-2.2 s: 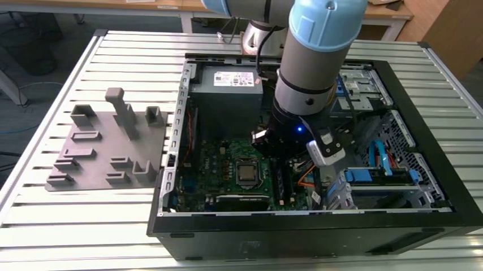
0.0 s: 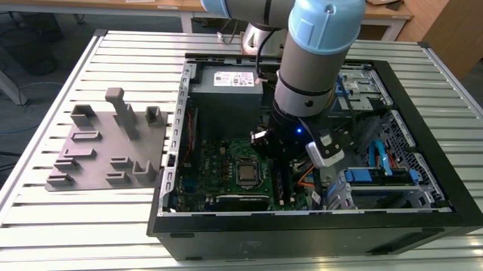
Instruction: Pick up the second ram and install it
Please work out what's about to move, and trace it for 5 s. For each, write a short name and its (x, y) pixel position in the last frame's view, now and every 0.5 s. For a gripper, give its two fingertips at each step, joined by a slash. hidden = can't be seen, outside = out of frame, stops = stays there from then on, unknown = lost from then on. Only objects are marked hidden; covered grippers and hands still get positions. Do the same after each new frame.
gripper: (282, 167)/(274, 167) (284, 161)/(276, 161) (284, 154)/(279, 154) (282, 149)/(282, 149) (283, 147)/(282, 147) (283, 147)/(282, 147) (283, 147)/(282, 147) (282, 147)/(282, 147) (281, 145)/(281, 145) (279, 139)/(278, 139) (278, 140)/(278, 140)

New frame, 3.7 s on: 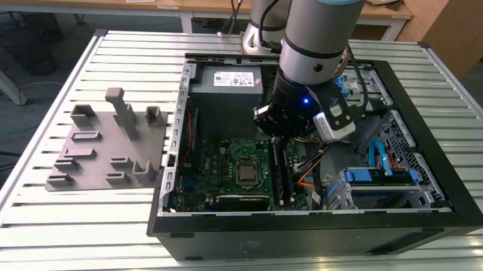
gripper: (282, 147)/(282, 147) (280, 143)/(280, 143) (278, 138)/(278, 138) (277, 141)/(277, 141) (277, 144)/(277, 144) (276, 146)/(276, 146) (276, 148)/(276, 148) (277, 146)/(276, 146) (277, 146)/(277, 146) (278, 154)/(278, 154) (280, 162)/(279, 162)

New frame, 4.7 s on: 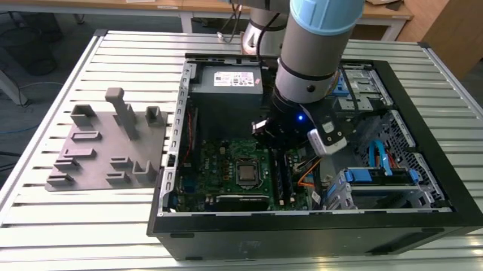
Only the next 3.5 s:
gripper: (279, 157)/(279, 157) (280, 166)/(280, 166) (281, 176)/(280, 176) (281, 178)/(280, 178) (280, 179)/(280, 179) (281, 175)/(281, 175) (284, 170)/(283, 170) (285, 164)/(285, 164)

